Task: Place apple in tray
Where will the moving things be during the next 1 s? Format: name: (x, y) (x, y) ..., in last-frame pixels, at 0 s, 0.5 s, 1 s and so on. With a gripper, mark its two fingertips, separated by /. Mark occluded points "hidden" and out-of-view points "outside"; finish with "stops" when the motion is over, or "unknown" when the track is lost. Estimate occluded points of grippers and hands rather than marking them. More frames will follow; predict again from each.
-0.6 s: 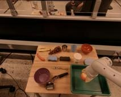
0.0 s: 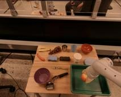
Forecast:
robot's right gripper: (86, 80)/(83, 72) (87, 81)/(83, 72) (89, 83)/(83, 68)

